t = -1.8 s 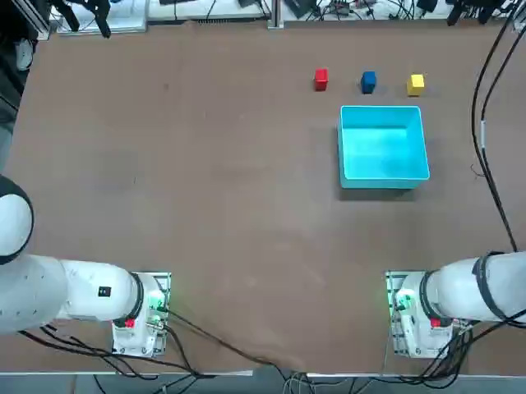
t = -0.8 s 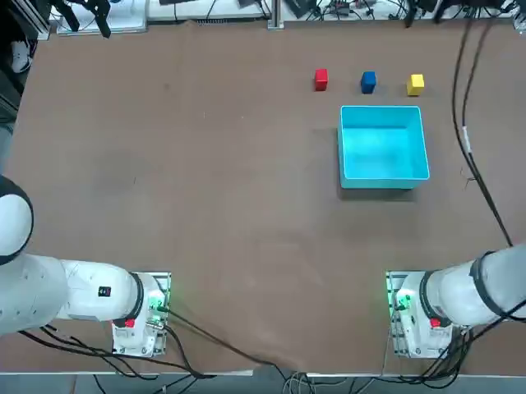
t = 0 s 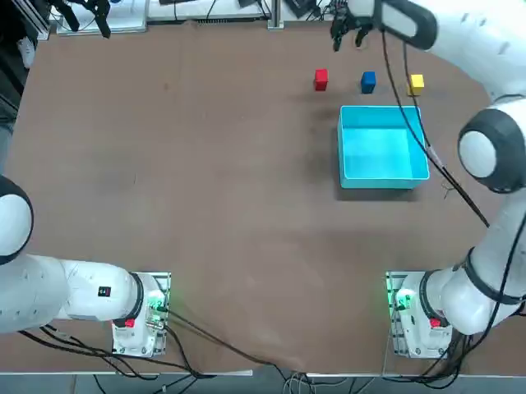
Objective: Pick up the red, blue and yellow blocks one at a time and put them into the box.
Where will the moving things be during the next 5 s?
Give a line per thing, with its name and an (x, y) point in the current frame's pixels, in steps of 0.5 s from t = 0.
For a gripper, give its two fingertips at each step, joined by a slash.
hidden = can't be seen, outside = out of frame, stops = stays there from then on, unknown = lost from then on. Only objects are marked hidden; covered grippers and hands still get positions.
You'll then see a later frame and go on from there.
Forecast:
red block: (321, 80) (321, 80) (321, 80) (321, 80) (321, 80) (321, 80) (321, 80) (321, 80) (323, 76) (336, 69) (350, 77)
right gripper: (336, 51)/(358, 47) (327, 61)/(348, 57) (317, 63)/(336, 62) (313, 71)/(332, 72) (311, 75)/(330, 76) (313, 78)/(331, 79) (313, 80)/(331, 81) (314, 81)/(329, 82) (316, 77)/(330, 78) (328, 70)/(344, 69) (341, 78)/(358, 77)

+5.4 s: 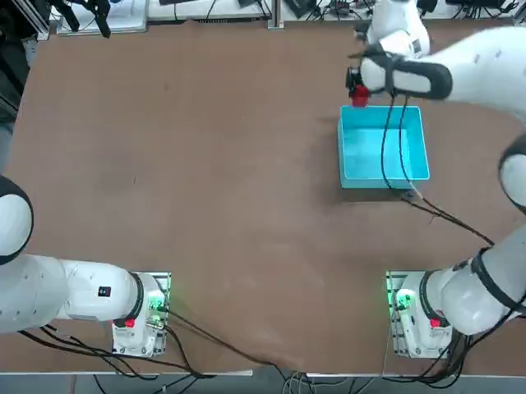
red block: (360, 95) (362, 126) (360, 142) (356, 150) stops
right gripper: (351, 97)/(369, 96) (353, 127)/(372, 126) (352, 144)/(370, 143) (347, 149)/(370, 149) (350, 141)/(373, 140) (356, 121)/(377, 119) (361, 98)/(382, 95) (367, 75)/(386, 71) (363, 74)/(382, 71) (361, 77)/(380, 75) (360, 81)/(378, 79)

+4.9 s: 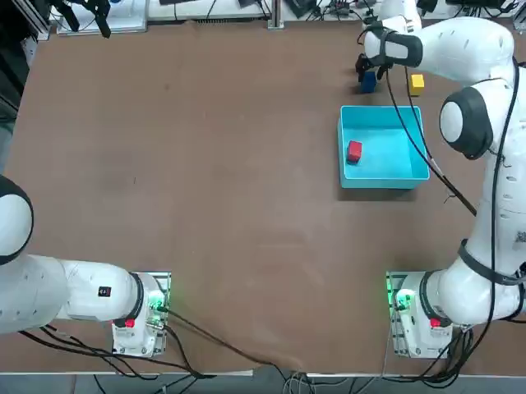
blue block: (368, 82) (369, 79) (370, 76) (374, 82) (381, 96) (386, 115) (388, 139) (391, 147) (392, 154) (390, 158) (390, 158)
right gripper: (360, 81)/(378, 80) (361, 80)/(378, 78) (362, 79)/(378, 76) (366, 85)/(382, 82) (373, 100)/(390, 96) (378, 118)/(394, 114) (381, 141)/(396, 138) (384, 149)/(399, 146) (384, 154)/(402, 151) (384, 143)/(405, 139) (392, 105)/(413, 101)

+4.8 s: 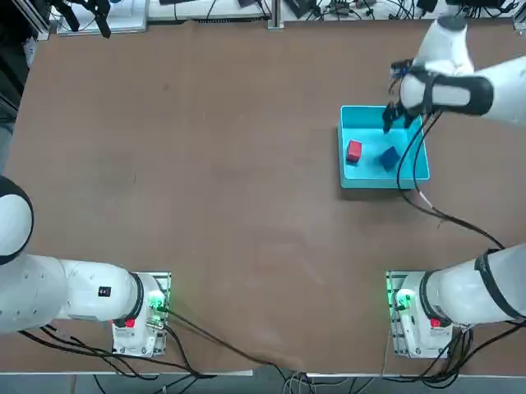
yellow block: hidden (415, 85) (415, 85) (415, 85) (415, 85) (415, 85) (415, 85) (416, 84) (418, 66) (407, 78) (395, 90)
right gripper: (385, 132)/(407, 127) (398, 79)/(420, 75) (408, 67)/(430, 65) (412, 67)/(433, 65) (412, 71)/(432, 69) (409, 76)/(428, 74) (407, 82)/(425, 80) (408, 85)/(424, 80) (410, 66)/(427, 62) (398, 77)/(416, 74) (387, 89)/(405, 86)

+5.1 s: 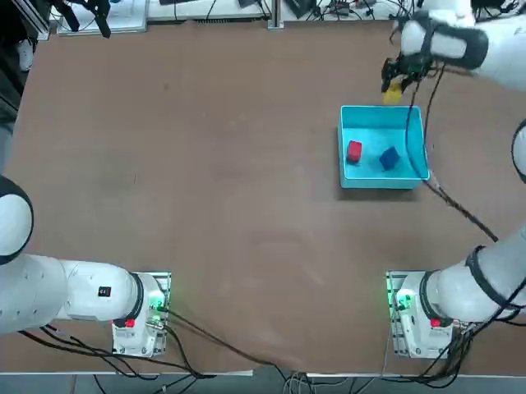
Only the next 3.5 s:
yellow block: (392, 94) (389, 112) (386, 127) (381, 135) (378, 130) stops
right gripper: (384, 92)/(403, 89) (381, 111)/(399, 108) (378, 126)/(397, 123) (377, 128)/(399, 126) (385, 101)/(408, 98) (409, 48)/(436, 44) (428, 36)/(456, 33) (447, 24)/(477, 21)

